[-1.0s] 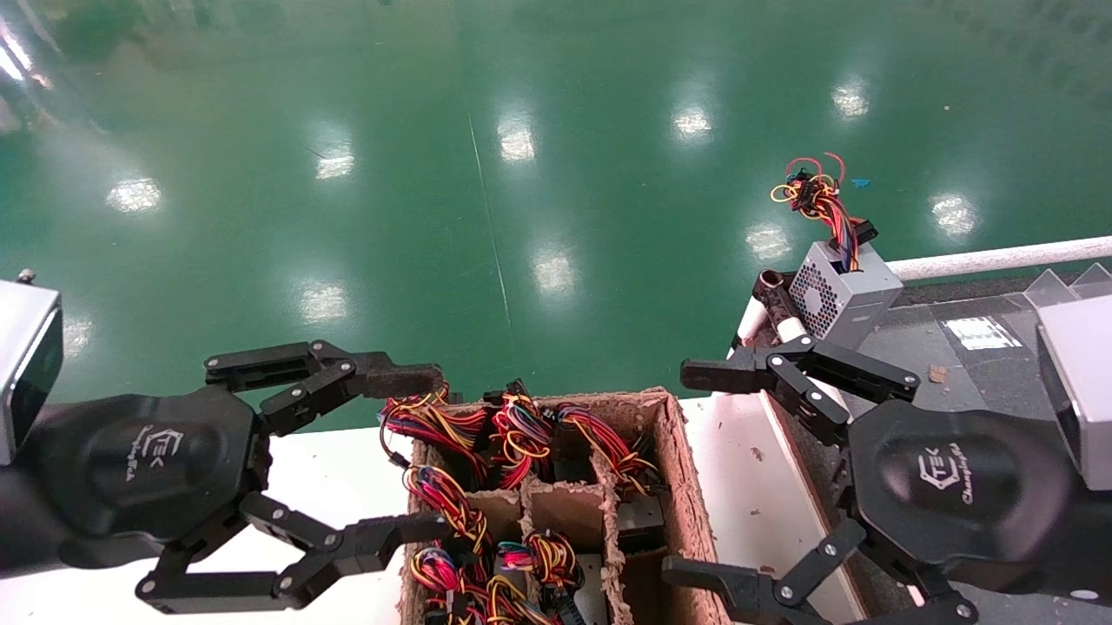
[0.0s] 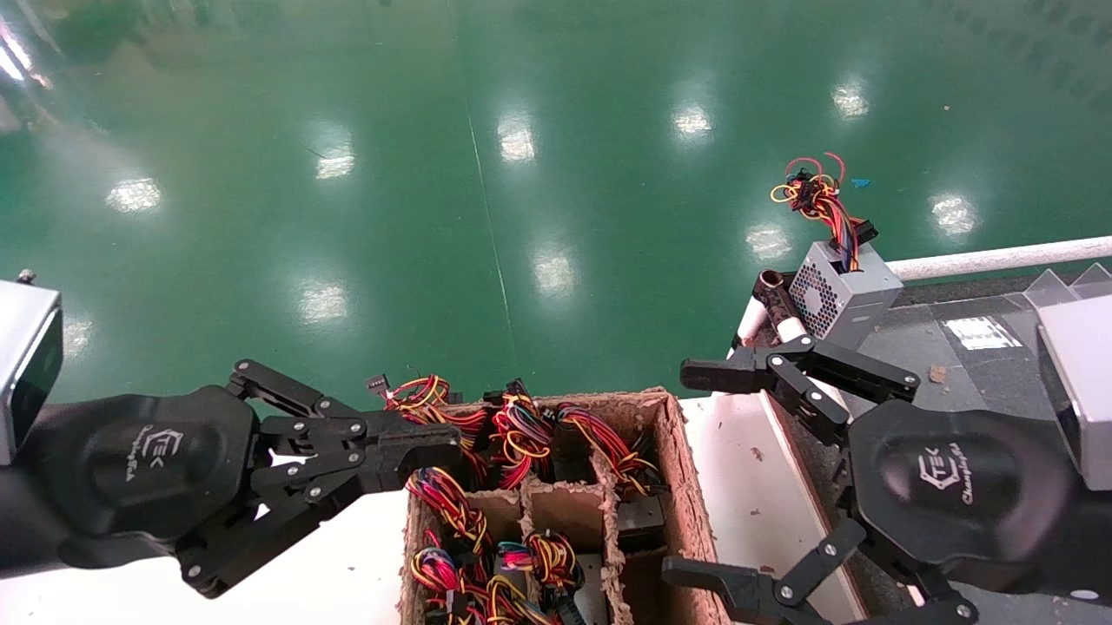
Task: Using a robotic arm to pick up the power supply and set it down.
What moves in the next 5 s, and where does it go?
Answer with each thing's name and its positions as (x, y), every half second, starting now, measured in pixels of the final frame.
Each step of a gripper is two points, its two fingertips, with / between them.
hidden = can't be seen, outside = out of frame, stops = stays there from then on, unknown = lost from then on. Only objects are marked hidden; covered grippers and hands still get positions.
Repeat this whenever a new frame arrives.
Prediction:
grey power supply with colored cables: (632, 510) (632, 510) (632, 510) (632, 510) (632, 510) (631, 509) (631, 505) (653, 437) (761, 277) (996, 205) (1005, 215)
robot's left gripper: (461, 459)/(460, 435) (461, 454)/(461, 439) (457, 480)/(457, 416) (440, 525)/(442, 383) (423, 552)/(429, 367) stops
robot's right gripper: (671, 567)/(680, 410) (671, 565)/(681, 410) (657, 518)/(679, 406) (613, 493)/(641, 417) (581, 488)/(607, 427) (575, 465)/(592, 429) (578, 430)/(584, 419) (616, 321)/(619, 317) (803, 63)/(808, 57) outside (1029, 152)/(1034, 149)

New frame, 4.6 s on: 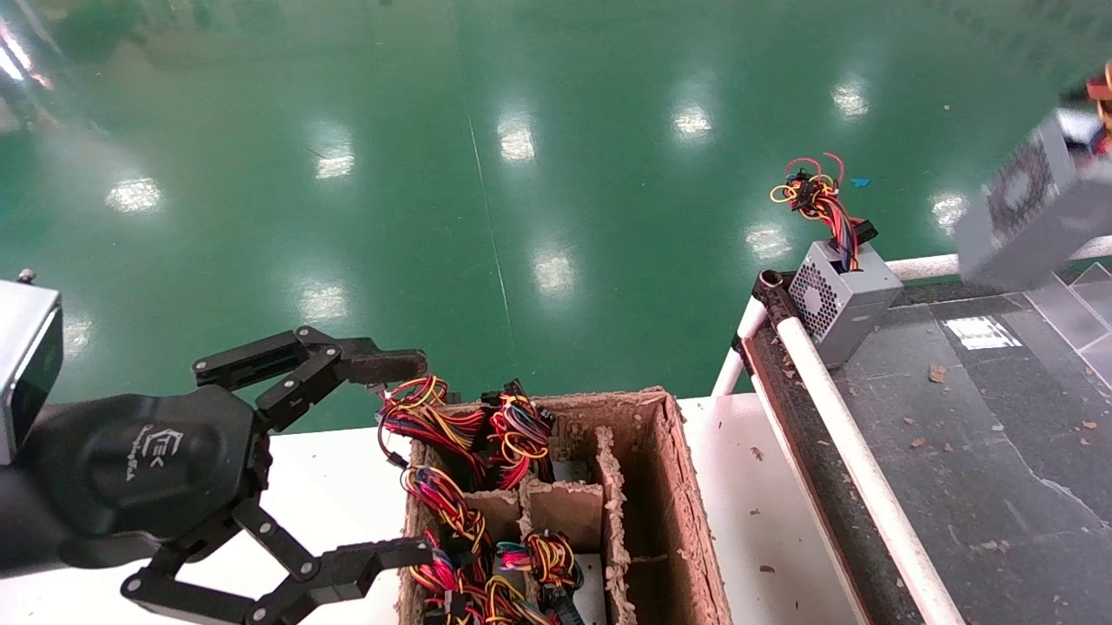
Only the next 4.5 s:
grey power supply with colored cables: (1042, 191) (996, 221) (950, 251) (903, 281) stops
robot's right gripper: (1095, 18)/(1102, 13) (1003, 166)/(1008, 163) (921, 156)/(926, 152) (906, 167)/(912, 162) (894, 177)/(914, 161) (862, 183)/(905, 143) (808, 232)/(855, 169) (748, 318)/(784, 234) (689, 476)/(707, 350) (666, 601)/(672, 431)

